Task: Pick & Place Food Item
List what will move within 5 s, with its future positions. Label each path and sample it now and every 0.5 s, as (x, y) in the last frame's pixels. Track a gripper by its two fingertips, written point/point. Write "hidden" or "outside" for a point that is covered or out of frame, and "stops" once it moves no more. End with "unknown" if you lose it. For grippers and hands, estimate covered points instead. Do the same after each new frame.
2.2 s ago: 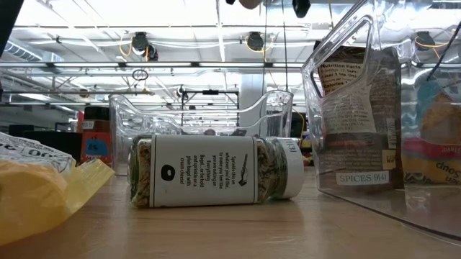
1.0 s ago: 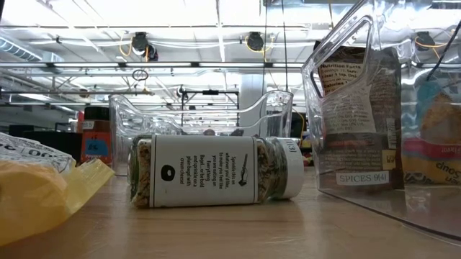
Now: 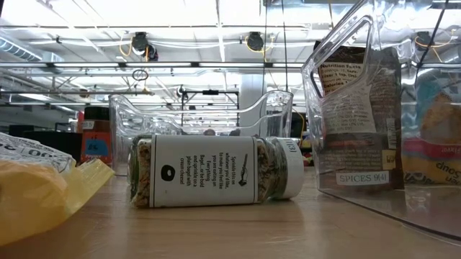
purple-labeled garlic powder jar: hidden hidden hidden hidden hidden (437, 107) (438, 113) (440, 121) stops
brown food pouch: (359, 118) (359, 118) (359, 118) (357, 119) (355, 120) (353, 121) stops
robot's right gripper: outside outside outside outside (437, 28)/(389, 53) (434, 41)/(386, 63) (439, 53)/(390, 72) (446, 49)/(385, 74) (428, 8)/(373, 40) outside outside

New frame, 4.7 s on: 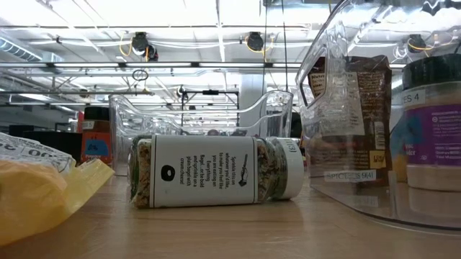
red and yellow food packet: hidden hidden hidden hidden hidden hidden hidden hidden (256, 115) (247, 104) (242, 100)
robot's left gripper: outside outside (237, 47)/(246, 31) (231, 51)/(237, 37) (232, 47)/(237, 29) (239, 40)/(242, 20) (240, 38)/(244, 18) (238, 42)/(242, 23) (233, 50)/(238, 38) (233, 58)/(234, 52) (247, 70)/(243, 66)
robot's right gripper: outside outside (274, 36)/(278, 57) (248, 89)/(259, 103) (253, 126)/(266, 135) (257, 132)/(269, 138) (257, 141)/(267, 146) (255, 125)/(255, 126) (255, 82)/(255, 82) (251, 75)/(251, 75) (249, 72)/(249, 72)

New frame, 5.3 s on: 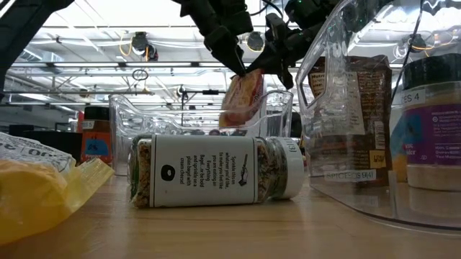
red and yellow food packet: (242, 99) (244, 100) (237, 96) (212, 87) (183, 82) (153, 78) (145, 102) (139, 118) (136, 125) (134, 128) (134, 129)
robot's left gripper: (248, 79)/(244, 75) (246, 78)/(245, 77) (239, 76)/(239, 75) (211, 70)/(211, 70) (176, 44)/(176, 44) (157, 63)/(158, 63) (149, 91)/(149, 90) (139, 102)/(139, 102) (128, 111)/(128, 111) stops
robot's right gripper: (248, 70)/(248, 70) (248, 70)/(248, 70) (247, 69)/(247, 69) (245, 49)/(249, 62) (247, 48)/(251, 62) (247, 48)/(251, 62) (246, 48)/(251, 62) (247, 49)/(251, 63) stops

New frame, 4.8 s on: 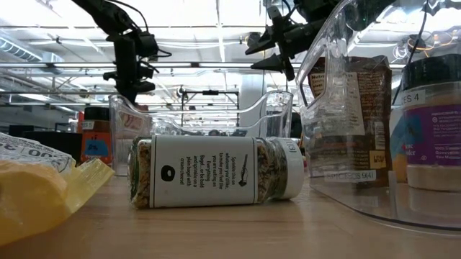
red and yellow food packet: (135, 127) (132, 132) (132, 134) (132, 134) (132, 134) (132, 134) (132, 135) (131, 139) stops
robot's left gripper: (132, 108)/(132, 108) (122, 115)/(122, 115) (124, 117)/(124, 117) (123, 117)/(125, 118) (121, 116)/(127, 120) (119, 117)/(126, 121) (118, 122)/(125, 125) (116, 126)/(123, 129) (131, 113)/(138, 113) (183, 83)/(188, 73) (226, 49)/(230, 32)
robot's right gripper: (247, 52)/(252, 65) (247, 52)/(252, 65) (247, 52)/(252, 65) (247, 52)/(252, 65) (247, 52)/(252, 65) (247, 52)/(252, 64) (245, 50)/(250, 63) (245, 50)/(250, 63) (245, 50)/(250, 63) (245, 50)/(250, 63) (252, 66)/(258, 78)

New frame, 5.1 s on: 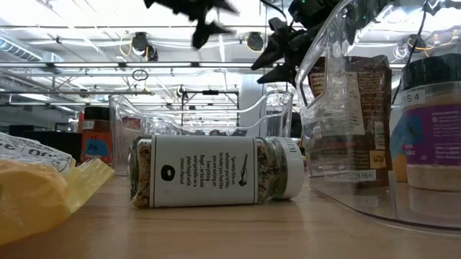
robot's left gripper: (238, 29)/(241, 10) outside outside (132, 8)/outside outside outside (19, 50)/(20, 48) (43, 97)/(20, 94) (8, 112)/outside (16, 146)/outside (15, 173)/outside
robot's right gripper: (253, 68)/(259, 80) (256, 72)/(261, 83) (254, 44)/(253, 61) (261, 8)/(253, 32) (260, 11)/(252, 34) (257, 18)/(250, 39) (261, 3)/(253, 26) outside outside outside outside

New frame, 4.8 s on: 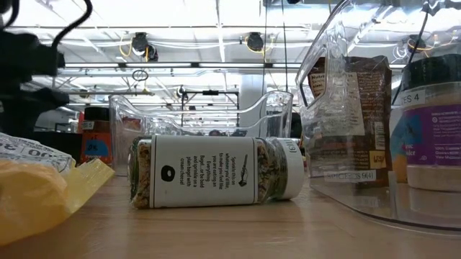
iridescent metal spoon: hidden hidden hidden hidden (37, 47) (108, 0) (170, 0) (208, 7) (217, 9) (213, 35) (213, 82)
robot's left gripper: (17, 164)/outside (1, 184)/outside outside outside (22, 46)/(22, 46) outside outside (218, 4)/(218, 4) (223, 5)/(223, 5) (208, 28)/(208, 28) (205, 81)/(205, 81)

